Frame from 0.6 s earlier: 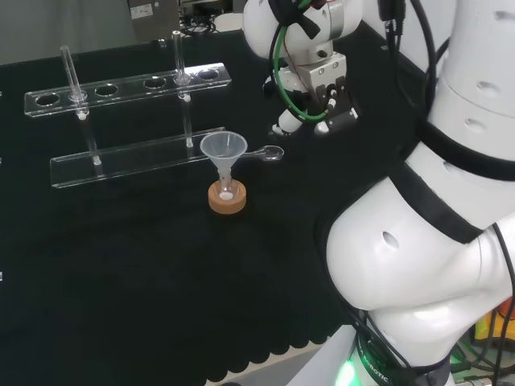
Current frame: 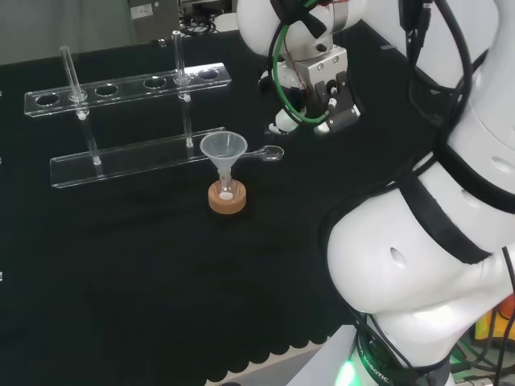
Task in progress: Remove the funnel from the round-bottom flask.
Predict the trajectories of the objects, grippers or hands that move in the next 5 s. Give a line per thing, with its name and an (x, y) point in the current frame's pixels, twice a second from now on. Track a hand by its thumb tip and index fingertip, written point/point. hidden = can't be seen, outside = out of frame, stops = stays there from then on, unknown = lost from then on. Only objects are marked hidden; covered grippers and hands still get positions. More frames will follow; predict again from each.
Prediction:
white and black robot hand: (268, 132)/(262, 92) (250, 139)/(243, 95) (233, 146)/(224, 99) (219, 154)/(208, 103) (219, 158)/(200, 107) (220, 159)/(195, 108) (223, 165)/(199, 118) (223, 169)/(199, 127) (222, 171)/(197, 131) (220, 173)/(194, 136) (219, 174)/(193, 145)

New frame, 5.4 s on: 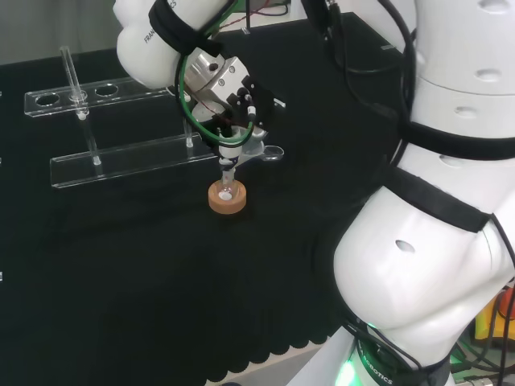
translucent plastic funnel: (239, 155) (241, 156) (239, 155) (238, 155) (235, 152) (234, 152) (233, 152) (233, 152) (233, 152) (231, 151) (226, 137)
white and black robot hand: (226, 169)/(208, 145) (222, 158)/(203, 136) (217, 160)/(194, 129) (218, 159)/(193, 117) (227, 165)/(207, 118) (230, 169)/(211, 122) (231, 175)/(210, 126) (233, 177)/(211, 131) (236, 177)/(213, 133) (239, 173)/(216, 131) (233, 159)/(212, 115)

